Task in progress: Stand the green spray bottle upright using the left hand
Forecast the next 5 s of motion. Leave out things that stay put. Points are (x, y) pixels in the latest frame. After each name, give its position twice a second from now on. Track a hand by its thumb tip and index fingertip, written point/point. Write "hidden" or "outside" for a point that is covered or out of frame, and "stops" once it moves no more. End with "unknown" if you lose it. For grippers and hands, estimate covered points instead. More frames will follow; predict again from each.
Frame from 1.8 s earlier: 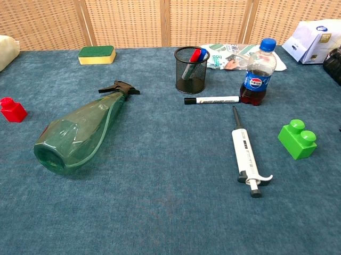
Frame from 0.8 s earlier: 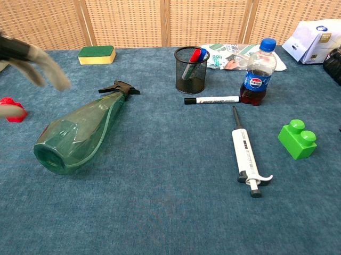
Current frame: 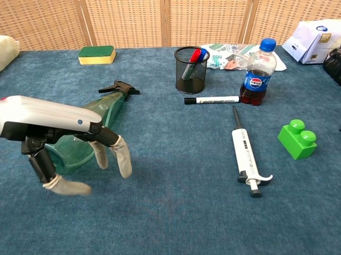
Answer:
green spray bottle: (82, 130) (78, 114) (70, 105) (69, 106) (68, 106) (68, 106) (68, 106) (68, 106) (63, 109) (61, 110) (66, 94)
five-fingered robot hand: (90, 190)/(127, 175) (63, 161)/(94, 152) (45, 114)/(70, 108) (50, 80)/(71, 68) (57, 64)/(72, 43) (85, 84)/(87, 62) (100, 90)/(99, 71) (110, 100)/(109, 82) (108, 100)/(106, 86) (106, 96)/(103, 86) (106, 75)/(104, 66)

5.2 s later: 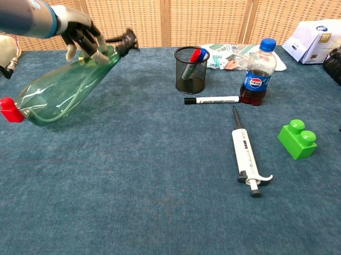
green spray bottle: (70, 84) (74, 56) (77, 37) (79, 51) (84, 72) (90, 87) (86, 89) (83, 89) stops
five-fingered robot hand: (108, 62)/(106, 52) (99, 20)/(96, 4) (65, 0)/(67, 0) (55, 7)/(61, 0) (61, 29)/(64, 9) (72, 55)/(70, 30) (66, 61)/(63, 33) (59, 57)/(55, 33) (40, 44)/(52, 37) (21, 35)/(51, 38) outside

